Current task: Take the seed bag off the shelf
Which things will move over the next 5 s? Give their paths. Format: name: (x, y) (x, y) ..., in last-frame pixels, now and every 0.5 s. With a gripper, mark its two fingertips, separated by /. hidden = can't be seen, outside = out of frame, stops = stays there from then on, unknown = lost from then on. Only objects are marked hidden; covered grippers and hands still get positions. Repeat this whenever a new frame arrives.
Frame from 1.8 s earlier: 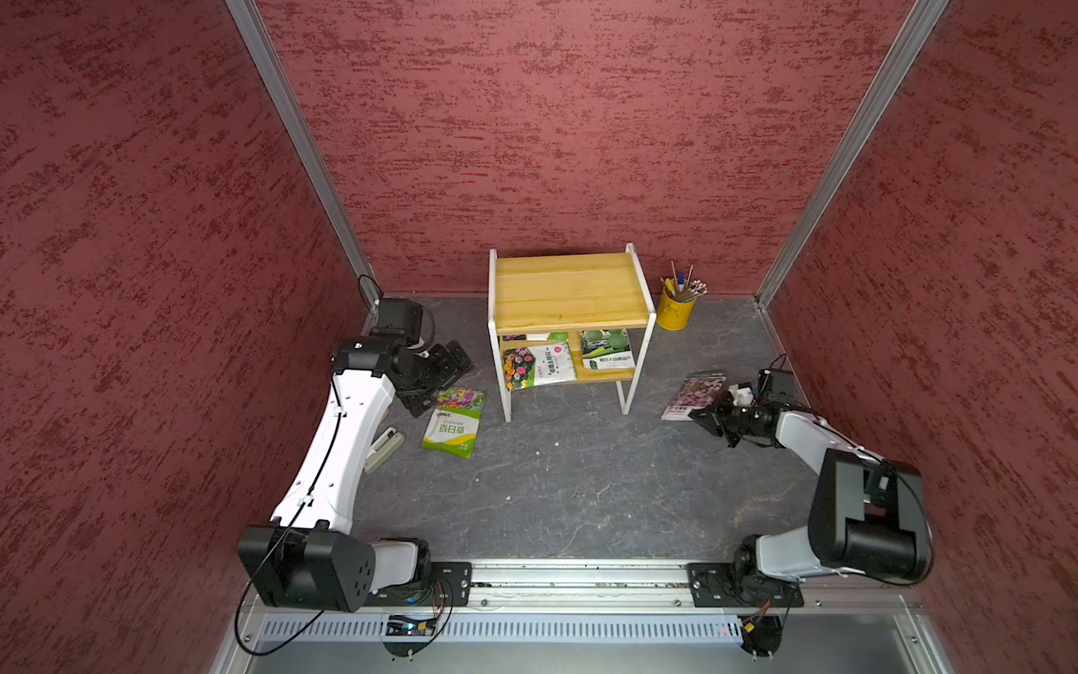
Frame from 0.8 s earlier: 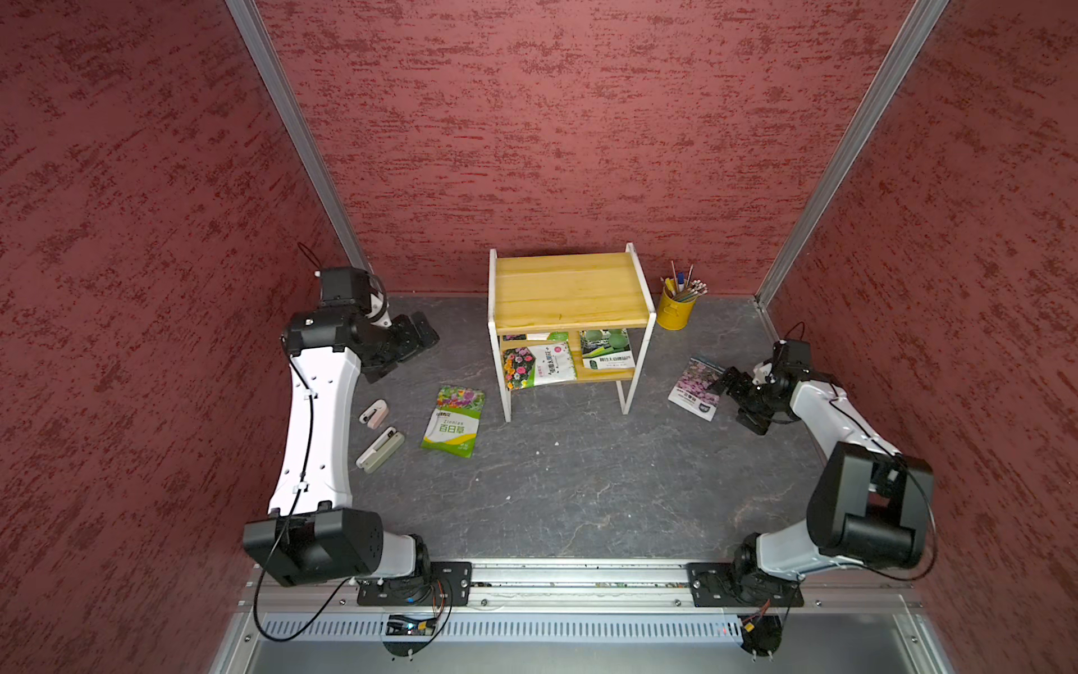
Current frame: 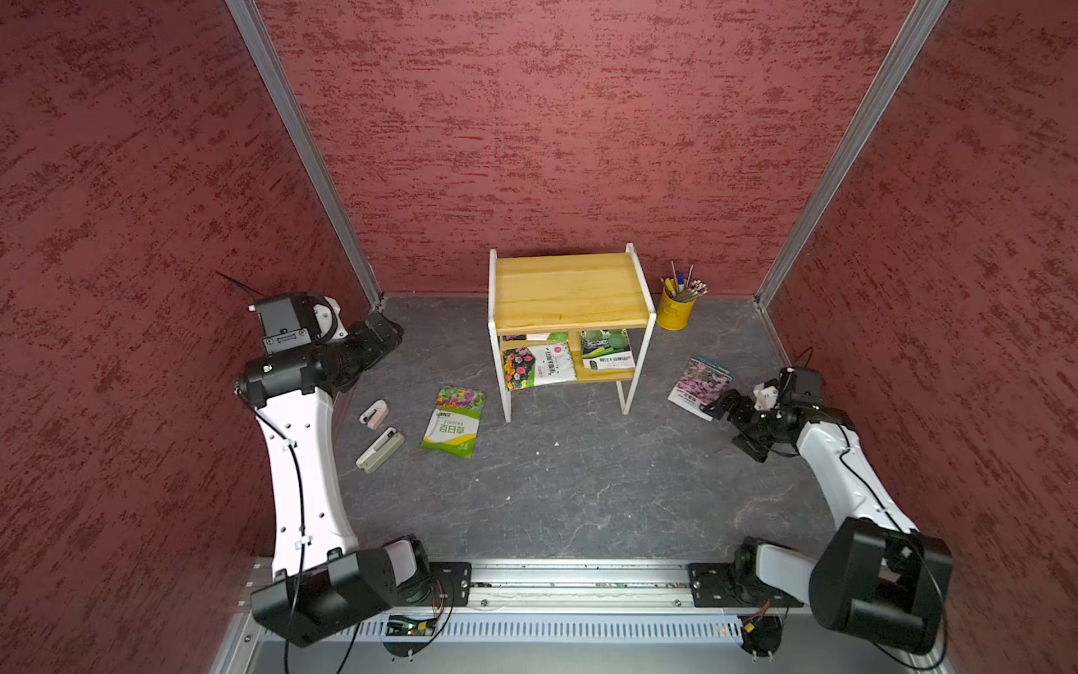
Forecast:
robot's left gripper: (366, 361)/(401, 329) (377, 370)/(411, 338) (447, 401)/(477, 371) (468, 383)/(500, 357) (475, 377)/(508, 353) (463, 380)/(499, 359) (452, 375)/(491, 357) (449, 381)/(489, 363) (442, 382)/(481, 361) (444, 390)/(482, 367) (444, 392)/(482, 369)
robot's right gripper: (704, 409)/(731, 439) (699, 402)/(725, 432) (654, 393)/(681, 415) (643, 429)/(679, 446) (632, 454)/(672, 460) (612, 444)/(656, 433) (639, 425)/(684, 413) (638, 425)/(684, 412) (596, 415)/(640, 422) (549, 396)/(586, 413) (533, 383)/(568, 403)

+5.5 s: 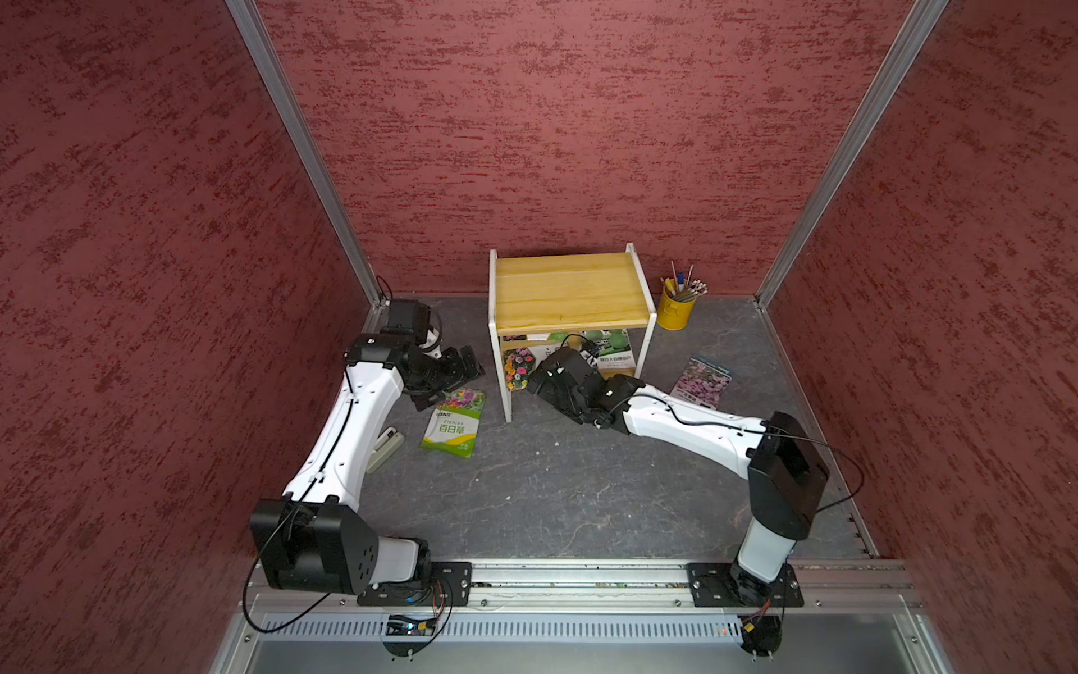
robot's right gripper: (531, 377)/(564, 399) (533, 375)/(563, 398) (532, 368)/(563, 393) (531, 371)/(557, 398) (534, 373)/(555, 396) (525, 371)/(547, 394) (514, 372)/(534, 394) (506, 370)/(524, 390) (513, 377)/(526, 394) (518, 378)/(531, 395) (515, 372)/(536, 398)

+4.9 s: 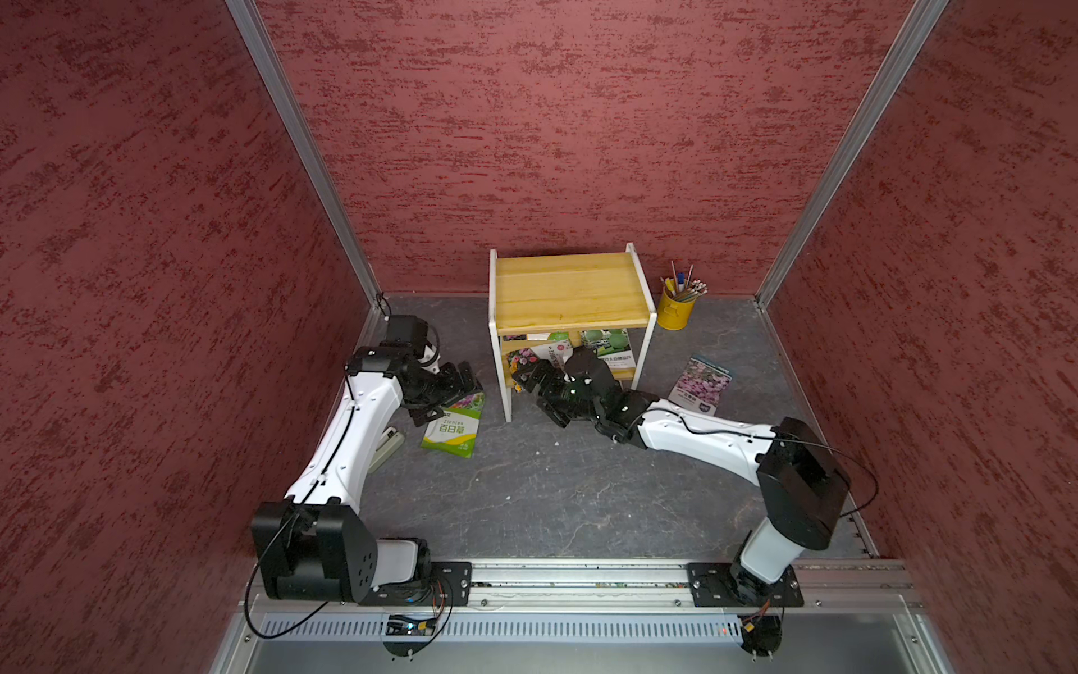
robot's right gripper: (516, 373)/(538, 400) (509, 375)/(533, 399) (523, 376)/(550, 397) (524, 375)/(552, 395) (524, 371)/(547, 391) (521, 366)/(540, 385) (515, 355)/(531, 375) (523, 361)/(525, 364) (517, 358)/(528, 370) (510, 353)/(527, 363) (523, 396)/(550, 418)

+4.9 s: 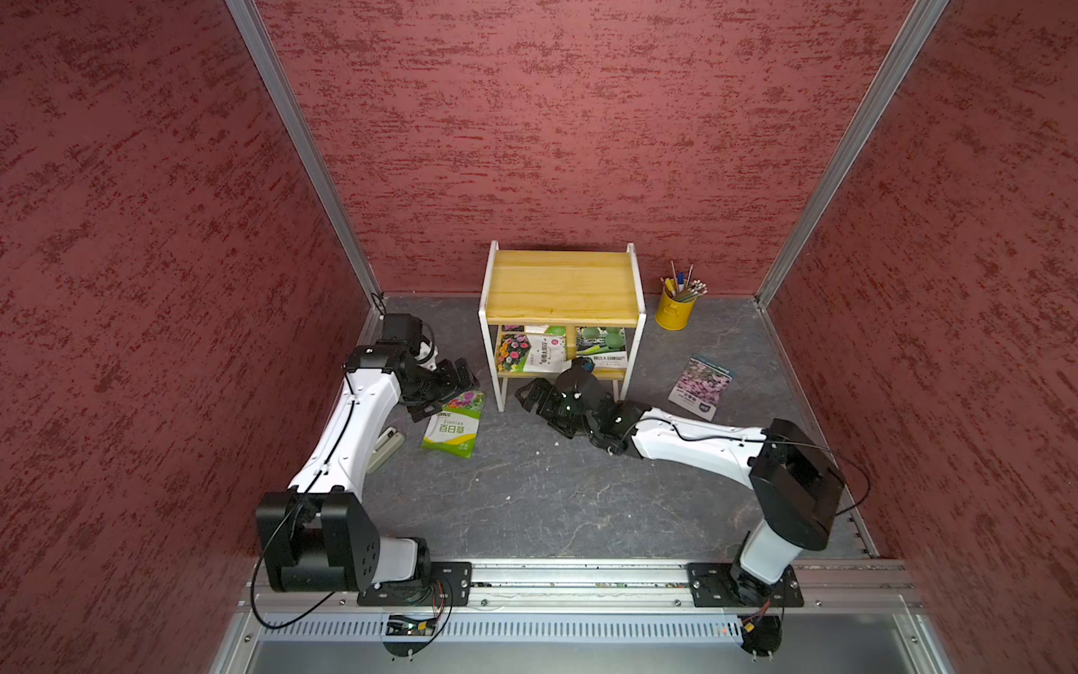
robot's right gripper: (519, 391)/(547, 412) (525, 365)/(545, 392) (524, 355)/(543, 383) (532, 361)/(552, 390) (537, 365)/(558, 394) (520, 357)/(540, 385) (510, 351)/(525, 375) (513, 358)/(524, 378) (512, 358)/(523, 379) (507, 358)/(516, 378) (515, 373)/(515, 374)

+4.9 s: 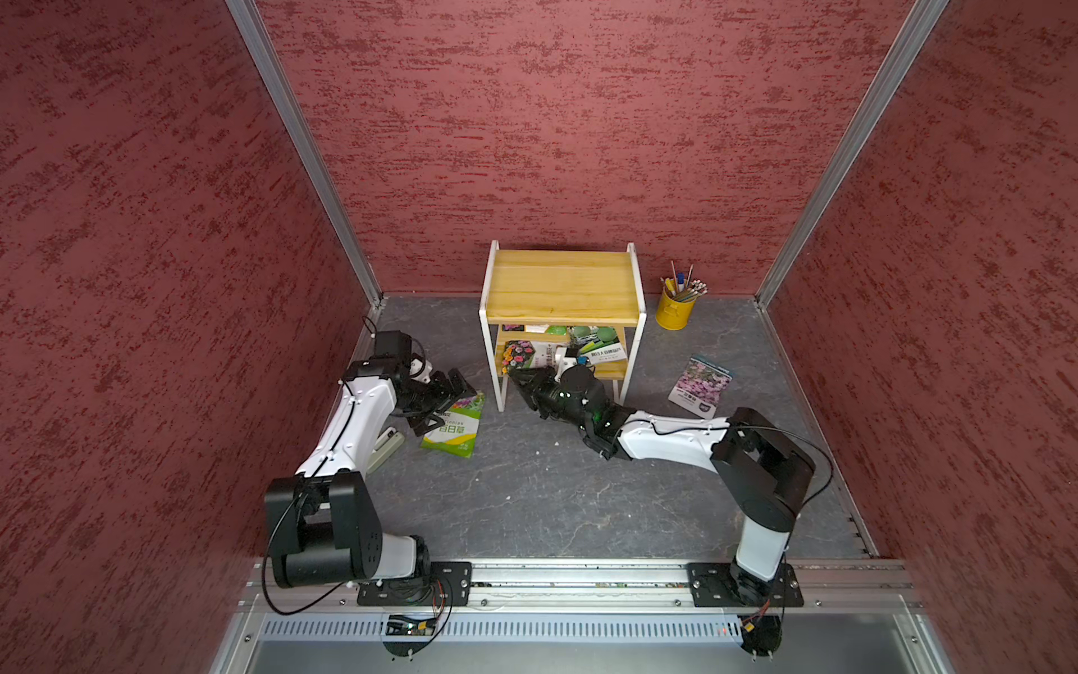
robot's right gripper: (513, 370)/(515, 375) (516, 373)/(516, 374) (514, 361)/(526, 389) (519, 353)/(532, 383) (531, 359)/(544, 387) (519, 355)/(528, 381) (514, 356)/(521, 377) (514, 359)/(519, 376) stops

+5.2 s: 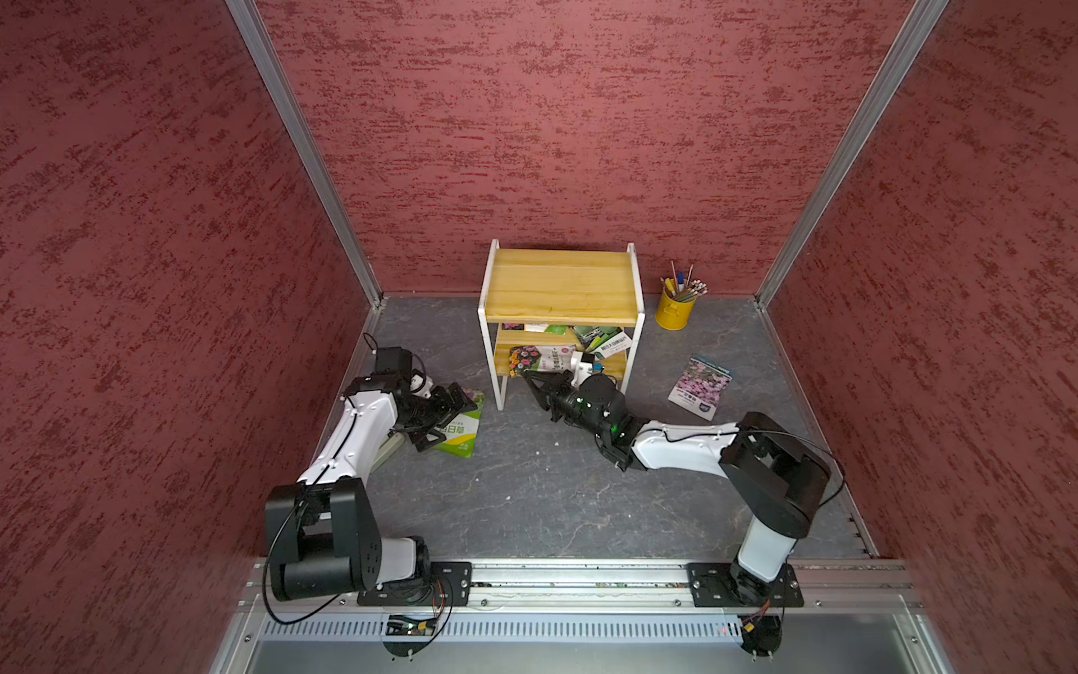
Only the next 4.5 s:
robot's right gripper: (526, 373)/(526, 374) (526, 368)/(529, 383) (530, 368)/(530, 371) (533, 372)/(533, 373) (531, 371)/(534, 387) (529, 366)/(532, 381) (528, 370)/(528, 371) (534, 377)/(536, 387) (536, 360)/(546, 390) (553, 355)/(561, 382)

